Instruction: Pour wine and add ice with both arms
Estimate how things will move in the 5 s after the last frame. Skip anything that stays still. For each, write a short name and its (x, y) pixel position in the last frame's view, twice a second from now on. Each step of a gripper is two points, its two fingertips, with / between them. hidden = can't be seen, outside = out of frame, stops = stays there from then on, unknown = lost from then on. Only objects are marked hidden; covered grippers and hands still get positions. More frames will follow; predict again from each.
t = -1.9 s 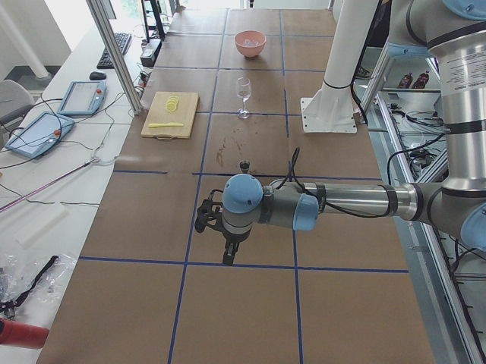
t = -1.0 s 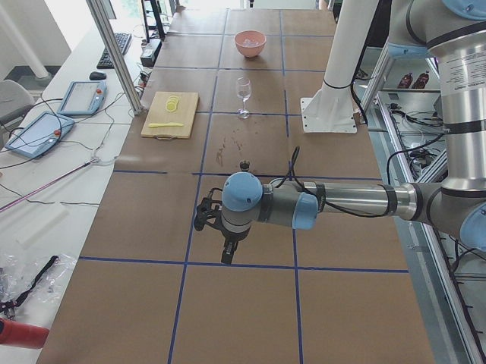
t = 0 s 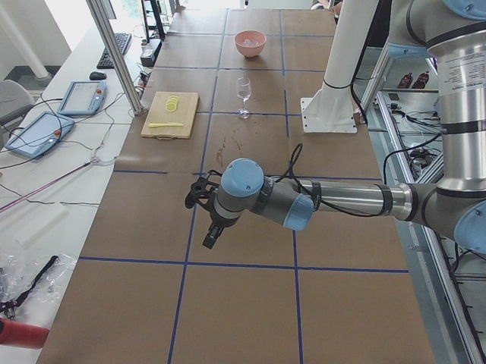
robot's left gripper: (205, 239)/(221, 215) (193, 224)/(213, 205) (194, 195)/(213, 177) (203, 159)/(217, 141) (216, 151)/(225, 134) (228, 157)/(235, 141) (237, 165)/(243, 149) (238, 175)/(242, 159) (240, 181)/(244, 165) (241, 181)/(245, 167) (240, 177)/(242, 169)

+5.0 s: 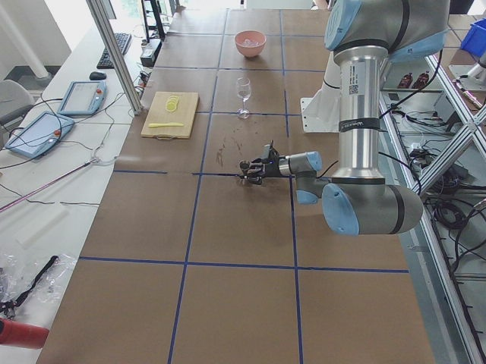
steel jigger: (245, 173) (245, 173) (245, 173) (244, 172) (243, 169) (243, 157) (242, 143) (239, 130) (236, 116) (235, 106) (237, 98)
robot's left gripper: (240, 177)/(242, 169) (240, 177)/(241, 169) (239, 177)/(241, 170) (239, 177)/(241, 173) (239, 174)/(240, 170) (238, 164)/(240, 160) (239, 145)/(240, 141) (233, 132)/(235, 129) (230, 117)/(232, 115) (230, 108)/(232, 106) (230, 97)/(233, 96)

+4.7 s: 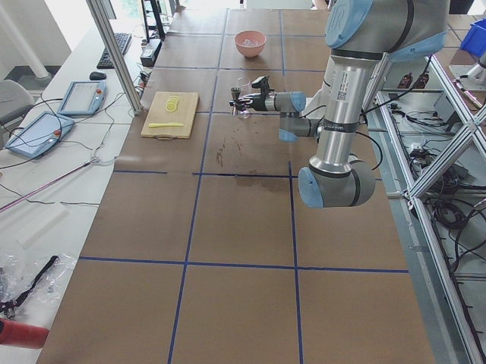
steel jigger: (235, 102) (238, 95) (240, 88) (241, 85) (241, 82) (240, 81) (238, 81) (236, 81) (236, 79) stops
robot's left gripper: (230, 103)/(233, 101) (231, 94)/(233, 93) (235, 89)/(237, 89) (237, 86)/(239, 87) (236, 83)/(238, 85) (236, 82)/(237, 85) (233, 82)/(234, 85) (231, 82)/(232, 85) (230, 81)/(232, 85) (230, 79)/(231, 82) (230, 77)/(231, 81)

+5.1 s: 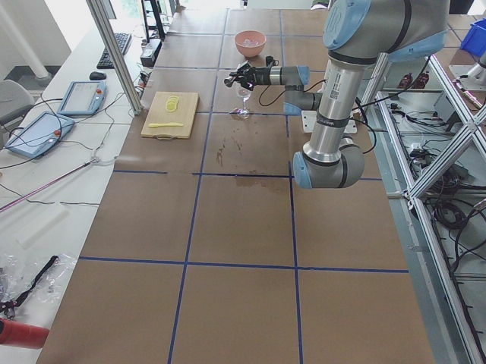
steel jigger: (236, 75) (235, 76) (233, 77) (237, 98) (242, 118) (245, 129) (246, 138) (245, 149) (244, 160) (243, 168) (243, 170)
robot's left gripper: (230, 76)/(231, 80) (228, 71)/(229, 75) (227, 76)/(228, 79) (230, 97)/(231, 100) (235, 119)/(238, 119) (240, 127)/(243, 126) (240, 140)/(243, 138) (240, 154)/(242, 151) (239, 162)/(242, 159) (239, 171)/(241, 168) (238, 174)/(240, 171)

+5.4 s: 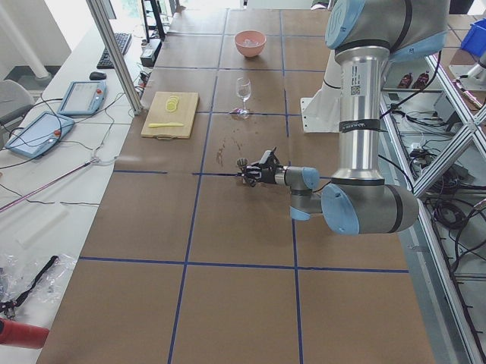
robot's left gripper: (239, 174)/(241, 170) (239, 173)/(241, 170) (239, 174)/(242, 170) (238, 175)/(243, 167) (237, 174)/(246, 159) (234, 170)/(242, 155) (231, 162)/(240, 147) (213, 162)/(226, 149) (185, 173)/(202, 162) (153, 193)/(174, 182) (162, 239)/(182, 223)

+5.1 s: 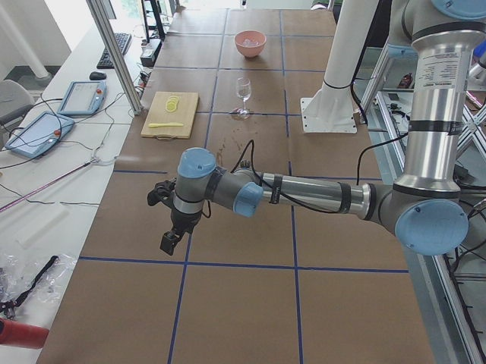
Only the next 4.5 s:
robot's left gripper: (168, 251)/(187, 232) (205, 269)/(216, 243) (231, 265)/(238, 237) (223, 259)/(232, 232) (217, 254)/(228, 228) (214, 252)/(226, 226) stops
robot's right gripper: (245, 7)/(242, 2) (245, 7)/(242, 2) (244, 6)/(242, 1) (240, 8)/(238, 3) (241, 27)/(241, 22) (245, 37)/(246, 32) (247, 43)/(247, 39) stops

